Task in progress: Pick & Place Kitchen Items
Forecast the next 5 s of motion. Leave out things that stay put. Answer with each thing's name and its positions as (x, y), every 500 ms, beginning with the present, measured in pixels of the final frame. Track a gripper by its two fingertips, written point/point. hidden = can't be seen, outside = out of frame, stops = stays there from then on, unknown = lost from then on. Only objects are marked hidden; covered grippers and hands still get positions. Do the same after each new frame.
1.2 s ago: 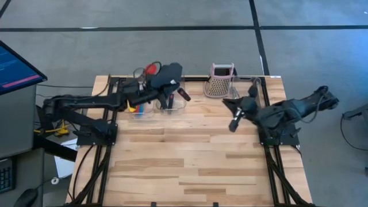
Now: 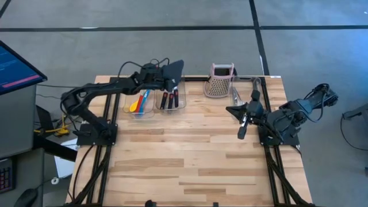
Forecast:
robot's left gripper: (177, 85)/(177, 85) (181, 91)/(181, 91) (180, 88)/(181, 88) (177, 80)/(180, 81) (168, 65)/(169, 67) (168, 91)/(168, 91) (162, 94)/(162, 94) (142, 91)/(142, 91) (128, 92)/(128, 92) (119, 93)/(119, 93) (121, 94)/(121, 94)
robot's right gripper: (226, 108)/(226, 108) (226, 108)/(226, 108) (226, 108)/(226, 108) (226, 108)/(226, 108) (226, 108)/(226, 108) (222, 113)/(222, 113) (224, 100)/(224, 100) (236, 92)/(236, 92) (253, 91)/(253, 91) (264, 91)/(264, 91) (264, 94)/(264, 94)

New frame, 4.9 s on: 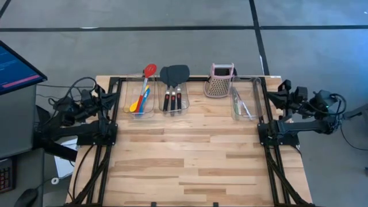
robot's left gripper: (121, 94)/(121, 94) (125, 96)/(125, 96) (140, 108)/(140, 108) (144, 116)/(144, 116) stops
robot's right gripper: (264, 94)/(264, 94) (256, 98)/(256, 98) (238, 108)/(238, 108) (232, 114)/(232, 114) stops

